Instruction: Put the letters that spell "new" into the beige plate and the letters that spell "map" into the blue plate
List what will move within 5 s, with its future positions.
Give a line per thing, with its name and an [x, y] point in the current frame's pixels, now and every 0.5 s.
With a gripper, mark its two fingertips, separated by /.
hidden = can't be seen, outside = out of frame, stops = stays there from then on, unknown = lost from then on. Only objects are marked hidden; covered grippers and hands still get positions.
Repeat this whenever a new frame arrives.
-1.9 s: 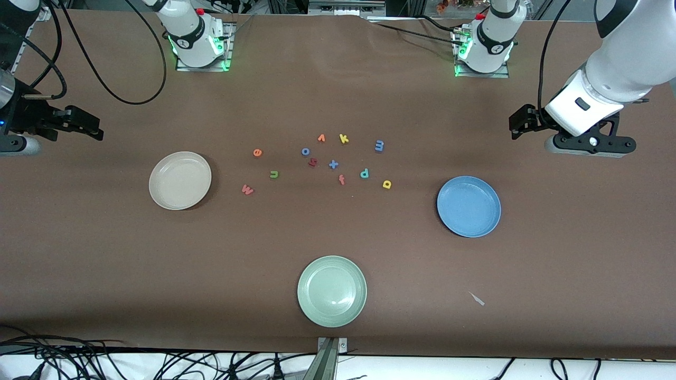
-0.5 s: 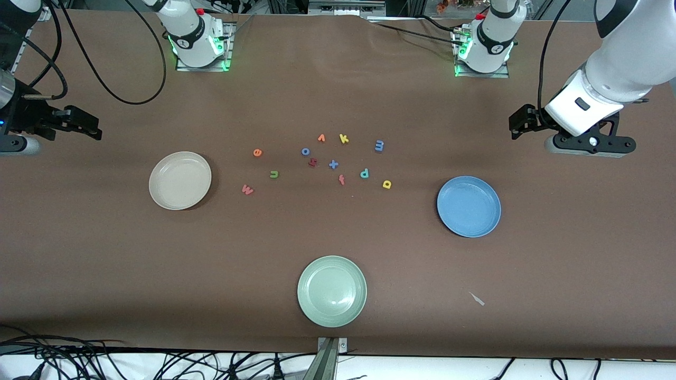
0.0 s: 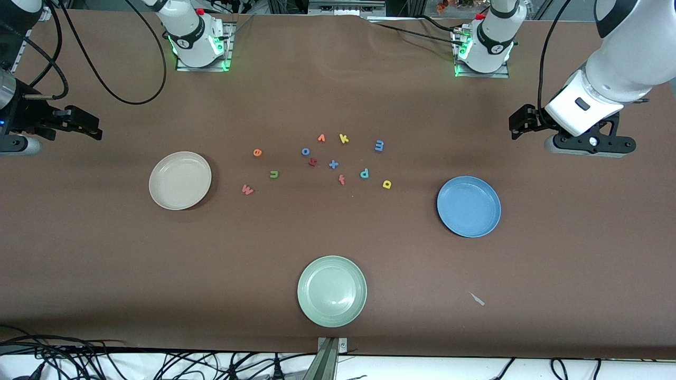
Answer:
robot's left gripper: [513, 136]/[555, 139] [513, 136]/[555, 139] [513, 136]/[555, 139] [513, 136]/[555, 139] [513, 136]/[555, 139] [513, 136]/[555, 139] [513, 136]/[555, 139] [513, 136]/[555, 139] [513, 136]/[555, 139] [506, 137]/[547, 141] [458, 153]/[493, 160]
robot's right gripper: [57, 137]/[99, 136] [56, 136]/[99, 136] [59, 139]/[101, 139] [59, 139]/[101, 140] [59, 139]/[101, 140] [60, 138]/[102, 139] [59, 133]/[101, 135] [59, 133]/[101, 136] [59, 133]/[101, 136] [68, 139]/[108, 142] [124, 155]/[158, 153]

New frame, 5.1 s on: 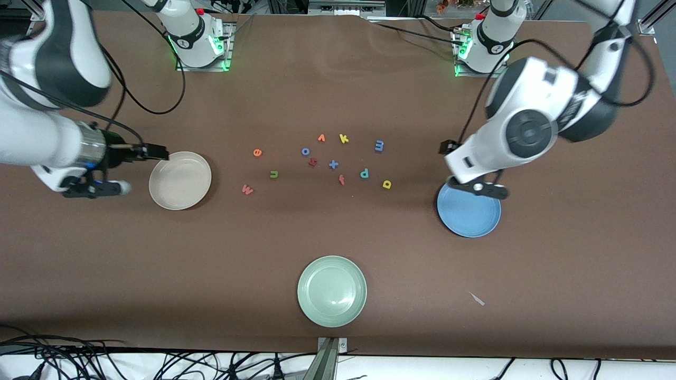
red letter w: [247, 190] [247, 190] [247, 190] [247, 190] hidden hidden hidden hidden [180, 183] stops
yellow letter a: [387, 184] hidden hidden hidden hidden hidden hidden hidden hidden hidden [452, 196]
robot's left gripper: [449, 154]/[483, 162] [391, 174]/[419, 181] [378, 181]/[405, 186] [377, 182]/[400, 187] [381, 183]/[394, 186] [395, 184]/[403, 186] [445, 195]/[453, 198] [452, 193]/[459, 197] [452, 193]/[467, 201] [414, 183]/[442, 193] [365, 176]/[392, 175]
robot's right gripper: [132, 158]/[166, 156] [188, 186]/[218, 176] [224, 188]/[248, 173] [232, 194]/[251, 177] [239, 199]/[251, 186] [242, 197]/[247, 191] [197, 190]/[204, 184] [169, 182]/[178, 175] [164, 183]/[189, 171] [188, 180]/[215, 173] [229, 174]/[257, 172]

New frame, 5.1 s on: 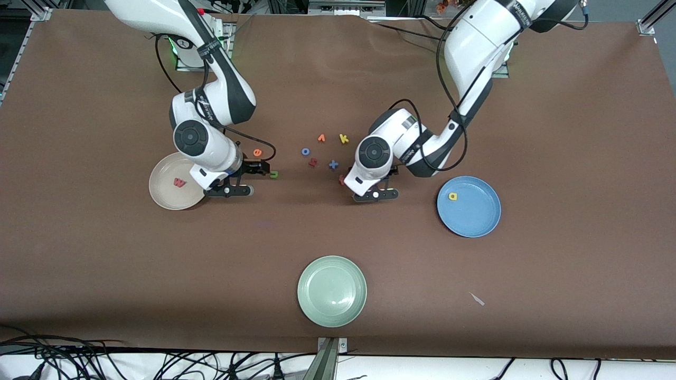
green letter n: [274, 174] hidden hidden hidden hidden hidden hidden hidden hidden [189, 166] [189, 166]
robot's left gripper: [358, 175]/[385, 173] [357, 175]/[379, 172] [358, 174]/[373, 173] [360, 172]/[368, 172] [378, 176]/[386, 175] [436, 183]/[445, 184] [468, 191]/[478, 193] [457, 182]/[486, 190] [419, 157]/[449, 164] [383, 146]/[411, 150] [372, 145]/[398, 147]
robot's right gripper: [235, 174]/[263, 173] [253, 178]/[280, 180] [260, 177]/[284, 178] [264, 176]/[282, 177] [269, 175]/[280, 175] [270, 175]/[277, 175] [220, 169]/[228, 168] [184, 166]/[192, 163] [180, 163]/[201, 161] [213, 152]/[241, 154] [236, 149]/[261, 154]

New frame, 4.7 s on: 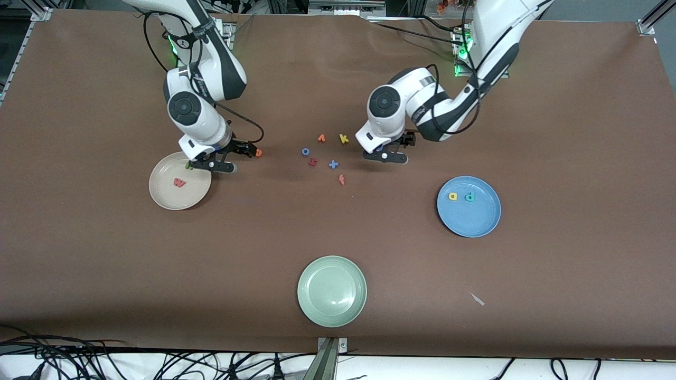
orange letter e: [257, 152] [257, 152] [257, 152] [257, 152] [257, 152] hidden [193, 166] stops
robot's left gripper: [376, 142]/[403, 145] [371, 145]/[397, 148] [367, 142]/[391, 145] [370, 143]/[387, 145] [378, 146]/[385, 147] [392, 156]/[400, 157] [425, 181]/[434, 183] [462, 206]/[469, 209] [465, 214]/[472, 218] [462, 214]/[485, 225] [479, 211]/[516, 223]
robot's right gripper: [223, 152]/[249, 155] [239, 150]/[264, 156] [247, 152]/[268, 157] [253, 154]/[266, 157] [256, 155]/[263, 156] [235, 157]/[242, 157] [192, 163]/[200, 163] [172, 160]/[198, 158] [154, 151]/[187, 148] [123, 151]/[159, 148] [81, 135]/[122, 132]

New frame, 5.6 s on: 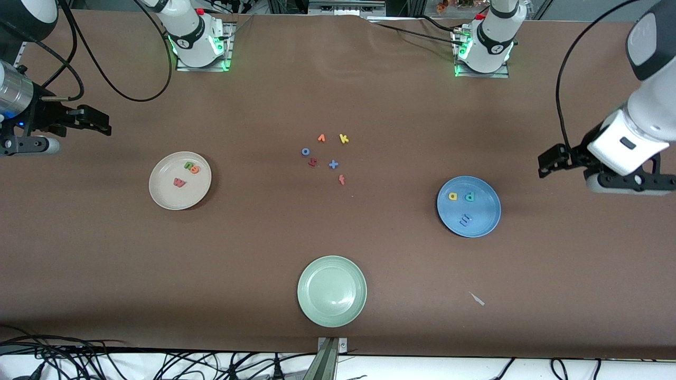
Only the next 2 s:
robot's left gripper: [540, 175]/[582, 177] [536, 143]/[578, 143] [538, 131]/[580, 131] [547, 133]/[588, 131] [545, 138]/[587, 136]

